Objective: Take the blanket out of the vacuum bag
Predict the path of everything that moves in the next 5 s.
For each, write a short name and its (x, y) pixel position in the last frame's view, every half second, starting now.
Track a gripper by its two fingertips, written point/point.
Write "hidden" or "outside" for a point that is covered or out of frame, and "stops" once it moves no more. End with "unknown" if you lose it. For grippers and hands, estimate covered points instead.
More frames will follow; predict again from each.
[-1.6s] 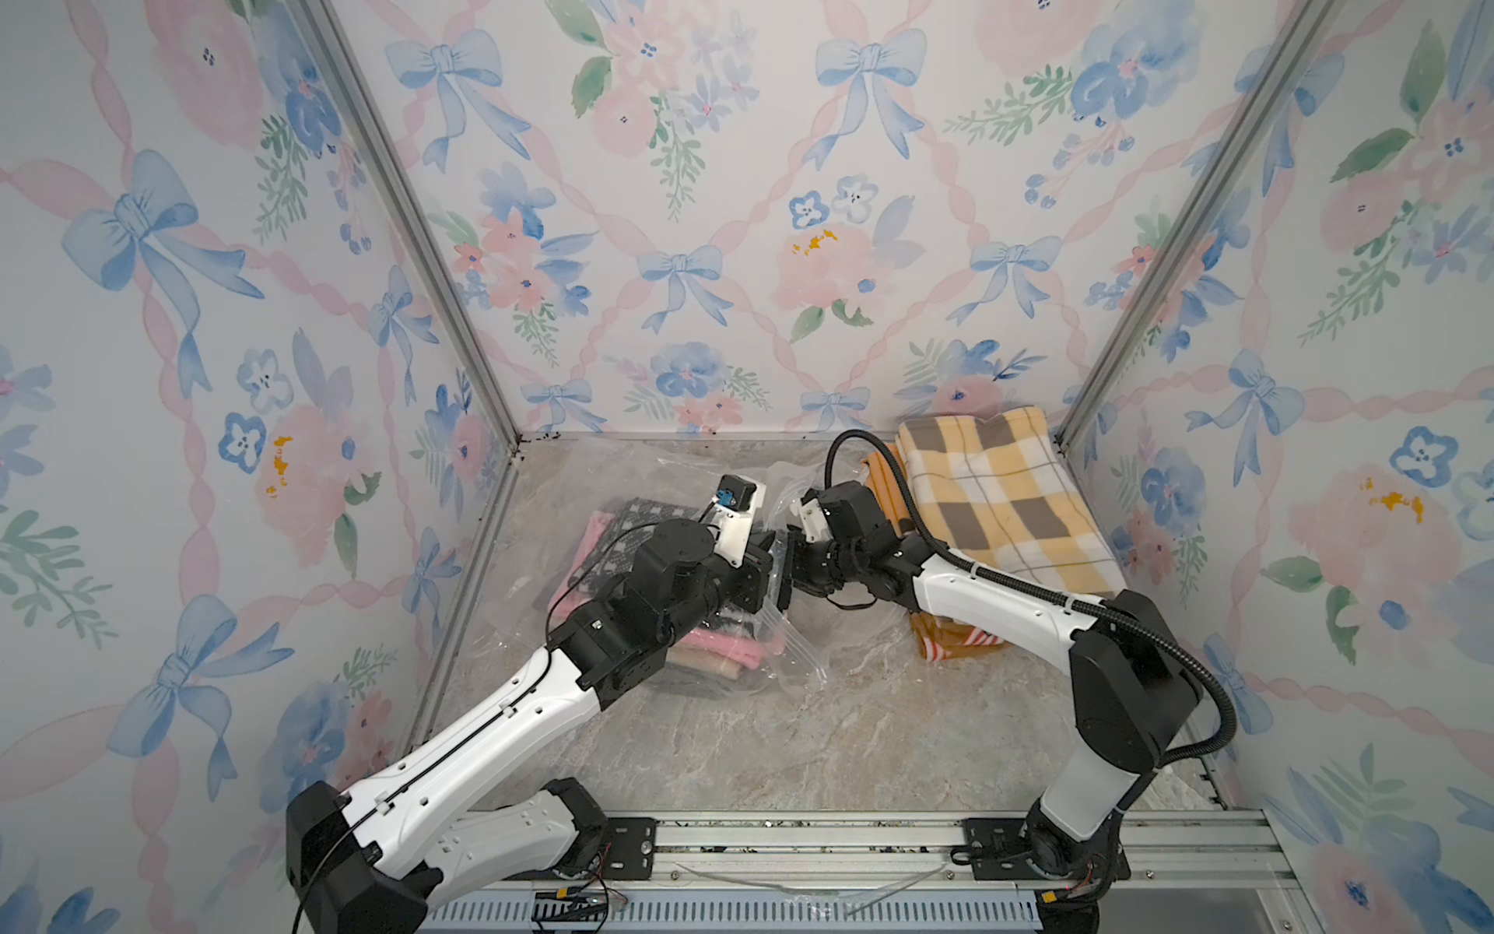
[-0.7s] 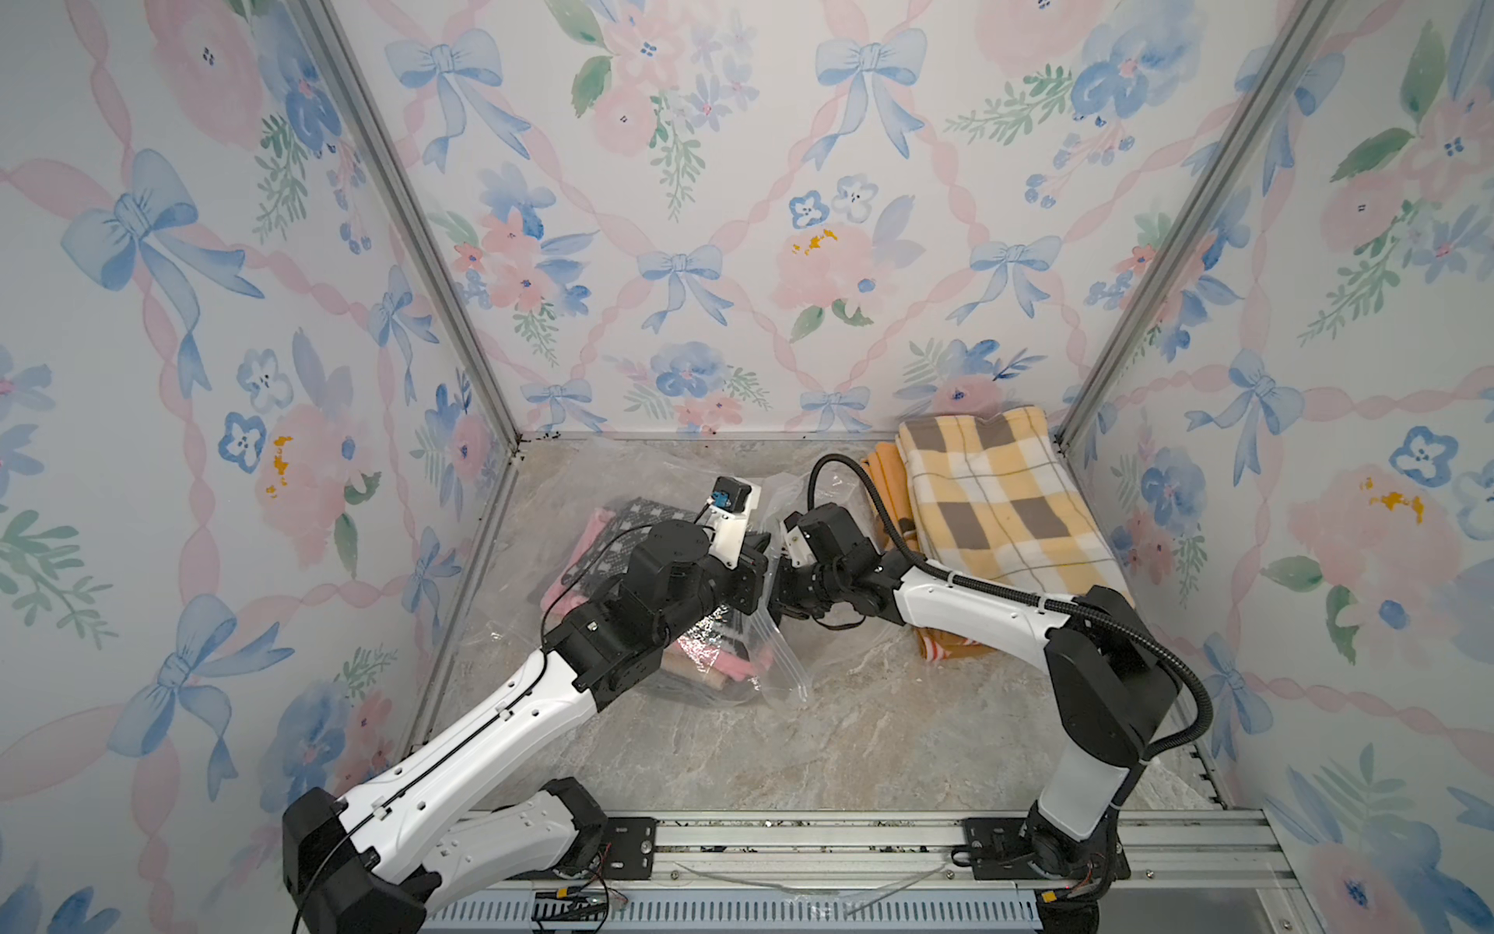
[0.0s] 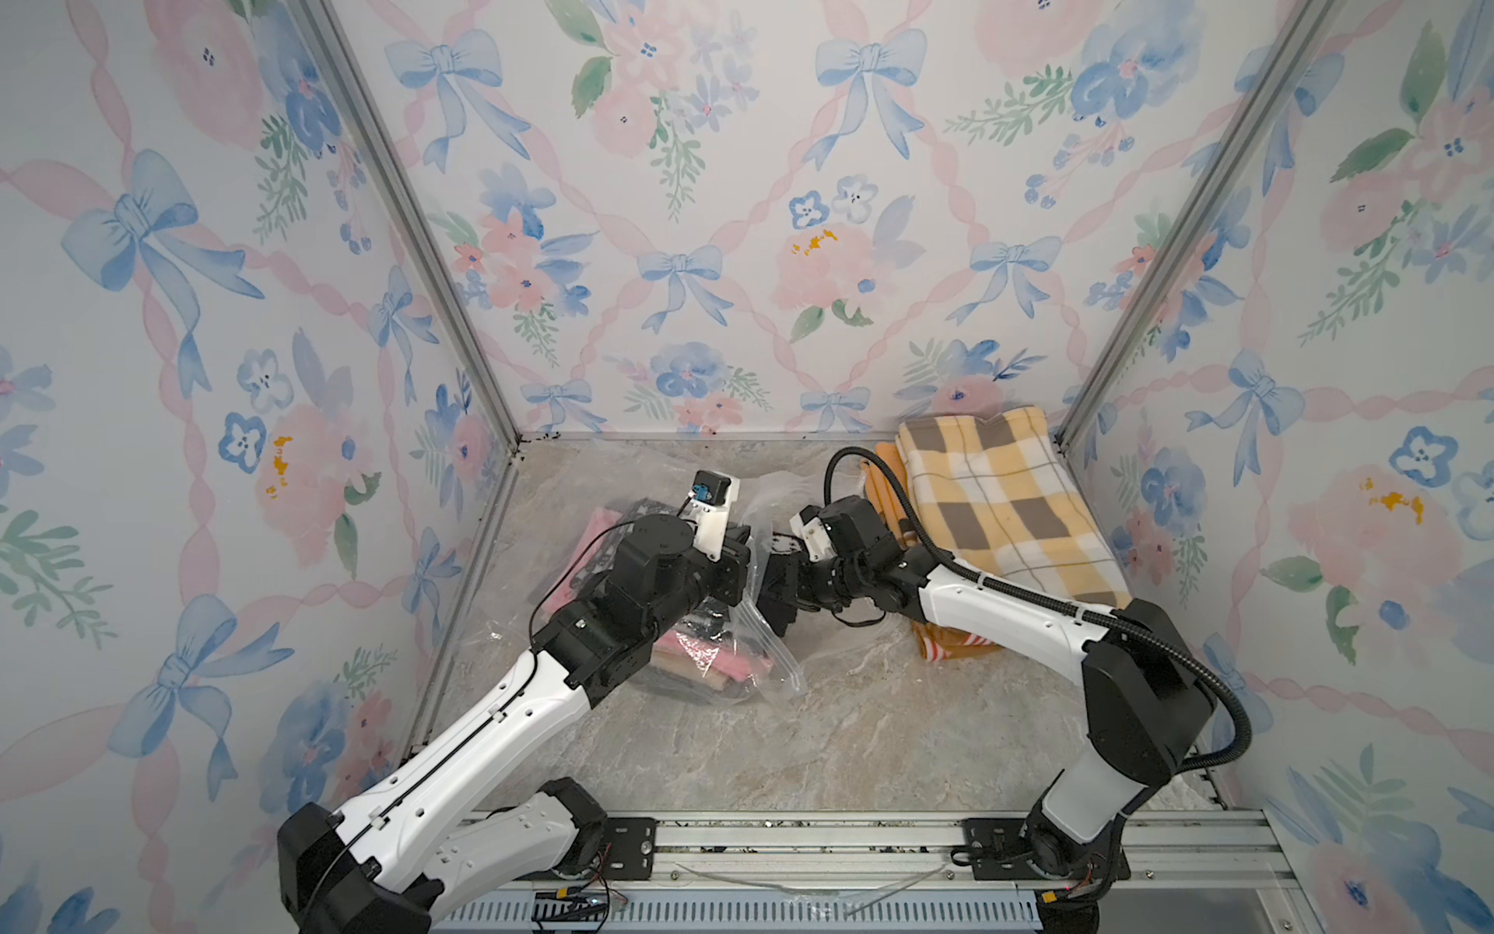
black and white patterned blanket: (700, 577) (739, 580) (778, 584) (811, 588) (836, 593) (866, 592) (913, 571) (971, 513) (1001, 474) (1014, 438) (1008, 415)
robot's right gripper: (766, 591)/(769, 591) (803, 560)/(805, 561) (823, 574)/(826, 575) (846, 587)/(848, 588) (869, 585)/(871, 586) (895, 565)/(898, 567) (950, 533)/(952, 535) (1017, 465)/(1018, 467) (1063, 425)/(1064, 428) (1066, 386)/(1068, 389) (1062, 359)/(1064, 362)

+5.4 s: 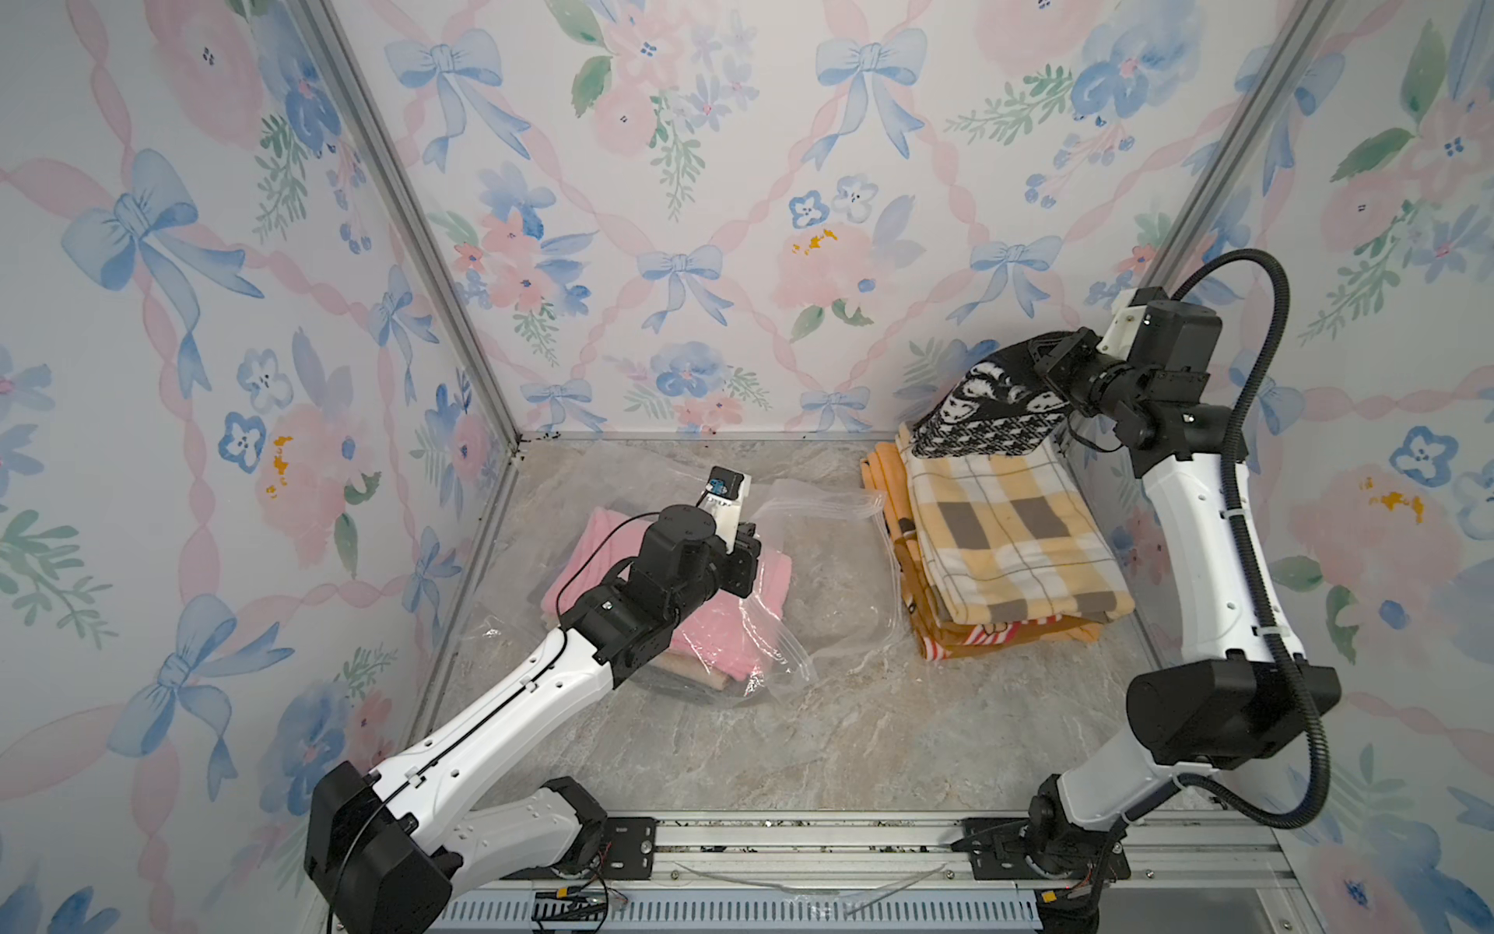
black and white patterned blanket: (997, 402) (992, 381) (987, 360) (985, 385) (983, 411) (987, 439) (993, 468) (999, 497) (1006, 507) (1012, 517) (1010, 520)
robot's right gripper: (1037, 347)/(1038, 350) (1025, 316)/(1027, 318) (1025, 305)/(1027, 306) (1010, 353)/(1012, 355) (1024, 385)/(1026, 387) (1029, 466)/(1031, 469) (1022, 517)/(1024, 520) (1018, 533)/(1020, 535) (1007, 558)/(1019, 573) (1020, 546)/(1062, 586) (1011, 472)/(1042, 492)

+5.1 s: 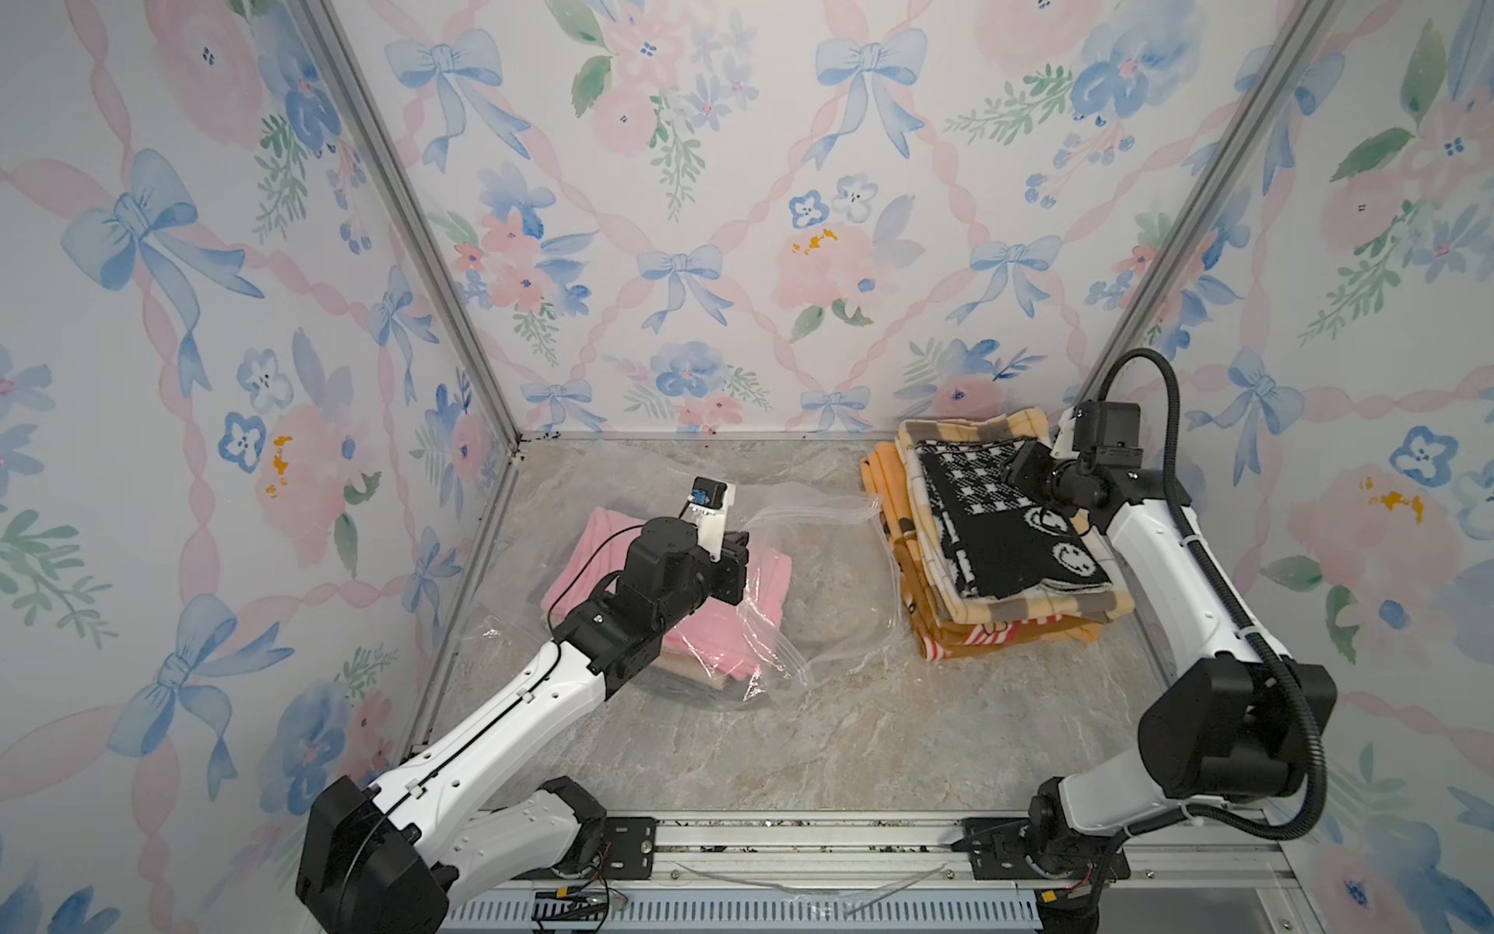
robot's right gripper: (1001, 466)/(1028, 482) (962, 580)/(984, 591) (1023, 522)/(1045, 534) (995, 576)/(1015, 587) (1007, 491)/(1031, 502) (967, 443)/(984, 448) (960, 419)/(976, 424) (952, 408)/(968, 413) (949, 397)/(967, 402) (963, 414)/(980, 418) (958, 438)/(973, 441)

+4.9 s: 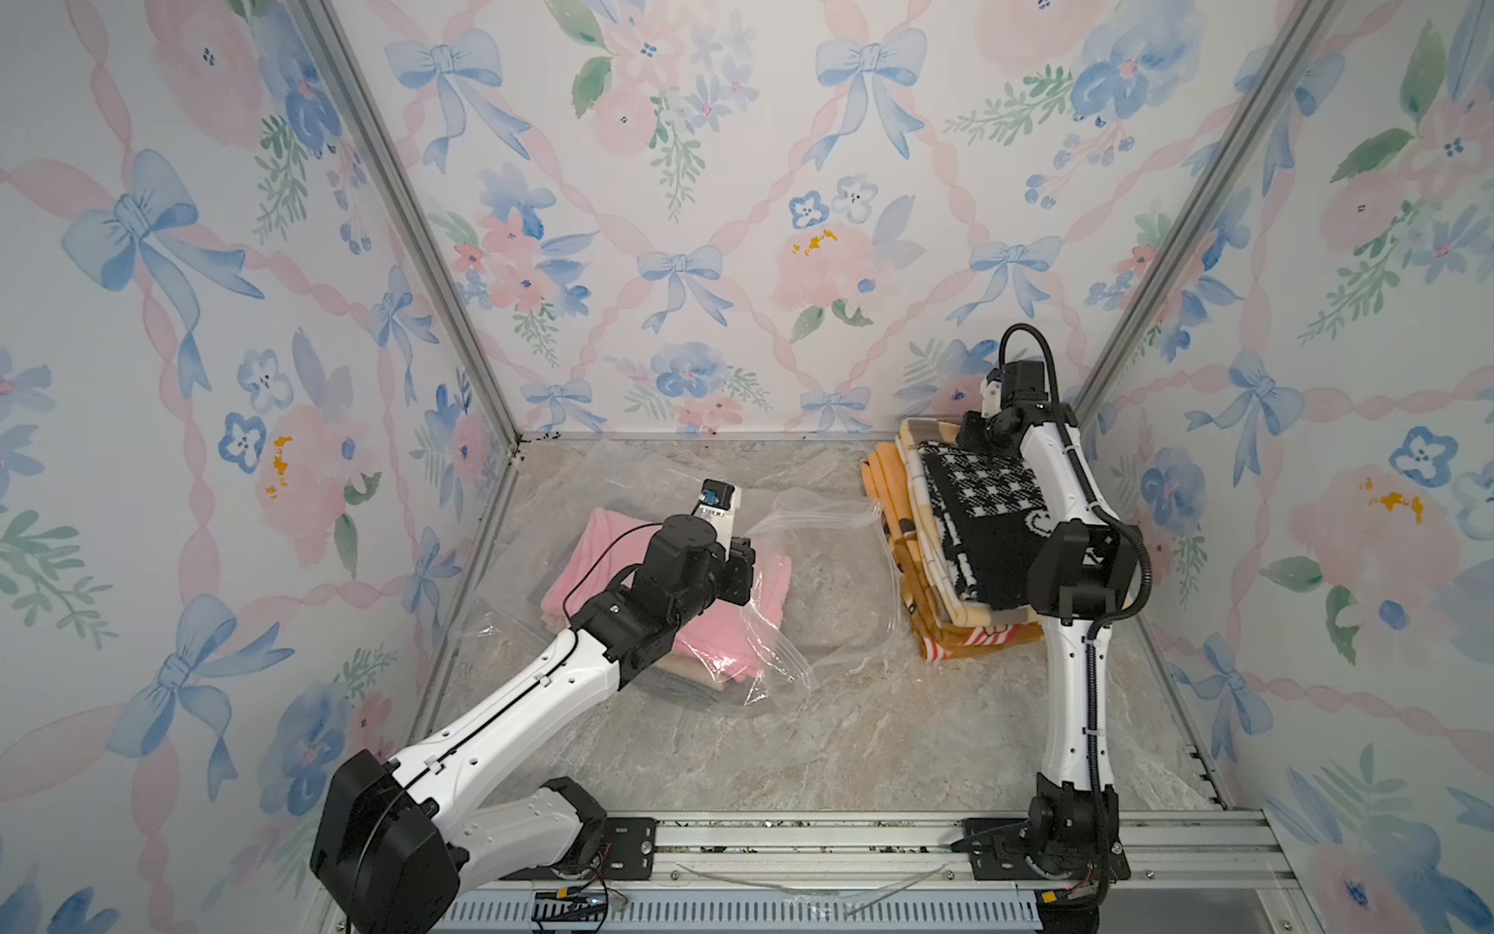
robot's left gripper: (748, 544)/(749, 544) (751, 547)/(752, 548) (752, 547)/(754, 548) (754, 547)/(755, 547) (762, 551)/(763, 551) (775, 554)/(776, 555) (780, 553)/(781, 554) (777, 552)/(778, 553) (768, 565)/(769, 566) stops
robot's right gripper: (957, 438)/(973, 441) (955, 436)/(970, 439) (944, 423)/(958, 425) (947, 416)/(961, 418) (1008, 413)/(1026, 418) (960, 572)/(977, 578) (871, 601)/(900, 605) (809, 605)/(849, 614) (764, 617)/(797, 632) (735, 615)/(763, 629) (731, 609)/(761, 620)

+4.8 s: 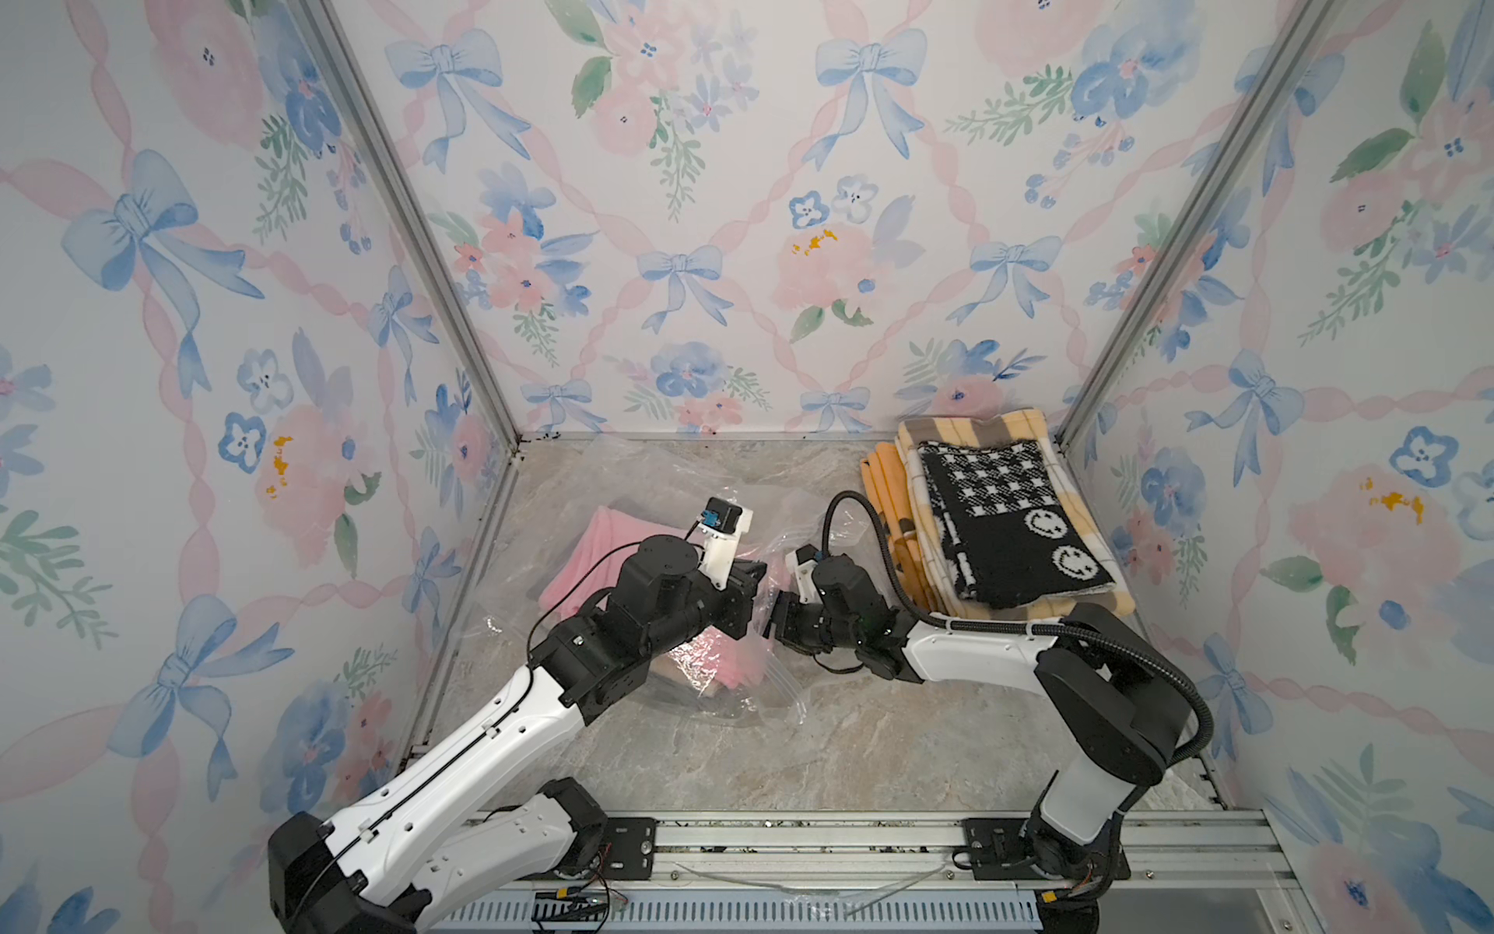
pink blanket: (670, 595) (668, 595) (668, 595) (668, 595) (673, 593) (681, 591) (720, 592) (752, 600) stops
robot's left gripper: (764, 569)/(766, 569) (761, 570)/(763, 571) (757, 571)/(758, 572) (757, 574)/(759, 574) (752, 569)/(753, 570) (734, 560)/(735, 560) (729, 551)/(730, 552) (716, 555)/(717, 555) stops
robot's right gripper: (734, 616)/(762, 628) (731, 606)/(761, 616) (728, 615)/(759, 624) (728, 626)/(748, 633) (735, 614)/(736, 615) (756, 599)/(758, 600) (770, 588)/(771, 589) (809, 581)/(811, 581) (823, 632)/(844, 641) (792, 632)/(826, 652) (792, 631)/(794, 632)

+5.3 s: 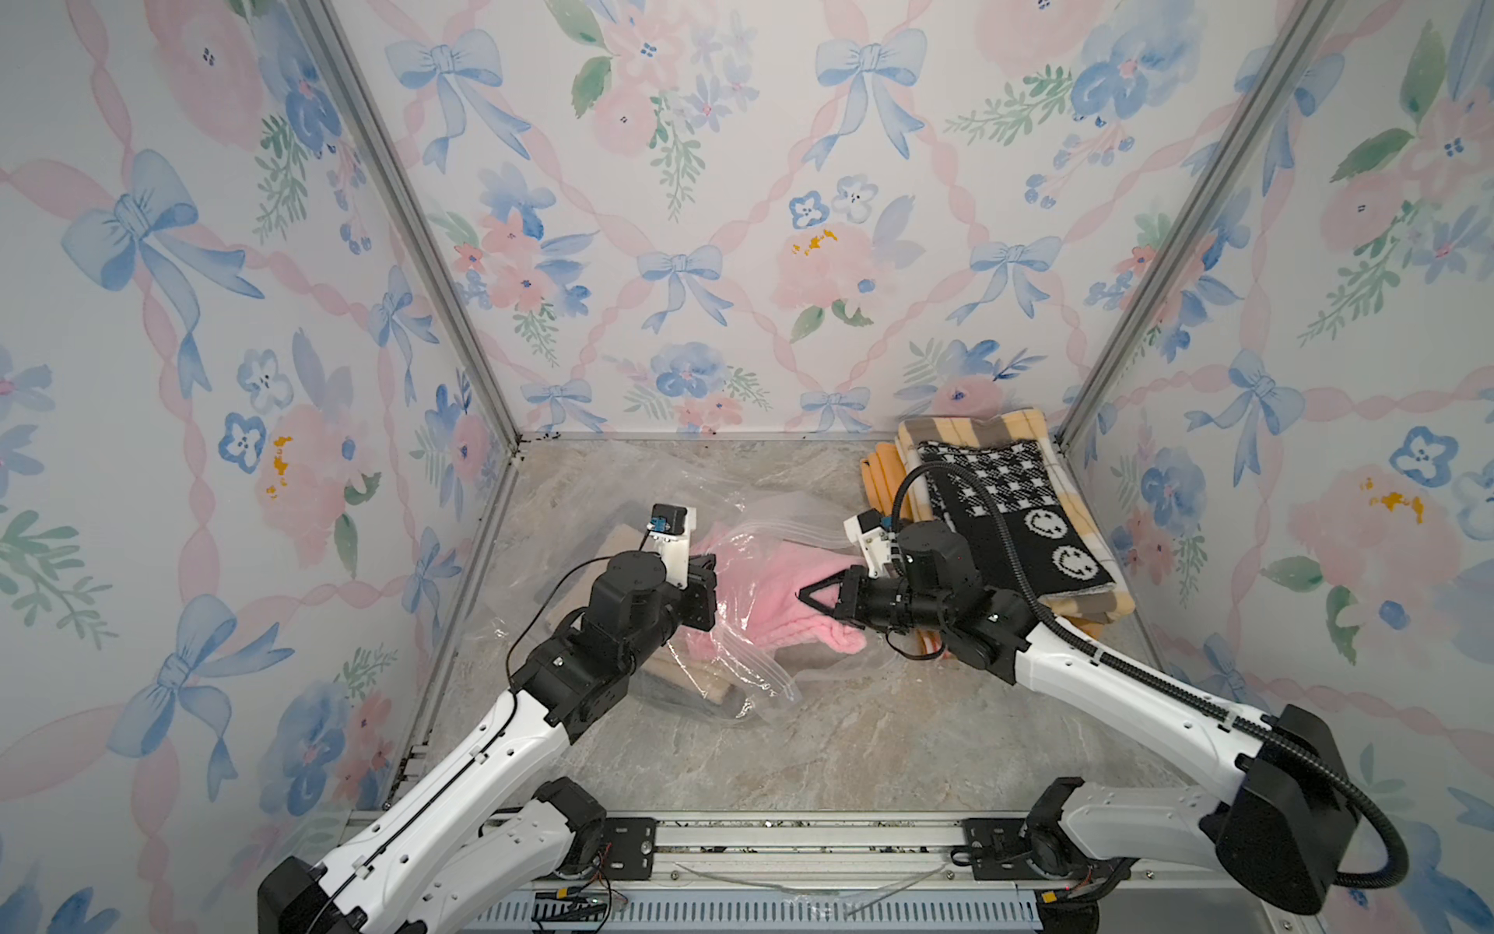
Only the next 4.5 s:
pink blanket: (768, 598) (805, 595) (856, 591) (915, 577) (971, 535) (994, 480) (978, 418) (960, 373) (952, 350) (952, 384)
robot's right gripper: (803, 595)/(804, 596) (838, 586)/(840, 587) (888, 568)/(890, 569) (955, 523)/(956, 525) (1022, 470)/(1024, 471) (1040, 415)/(1042, 417) (1019, 338)/(1020, 340) (1012, 293)/(1013, 296) (998, 271)/(998, 274) (986, 333)/(986, 336)

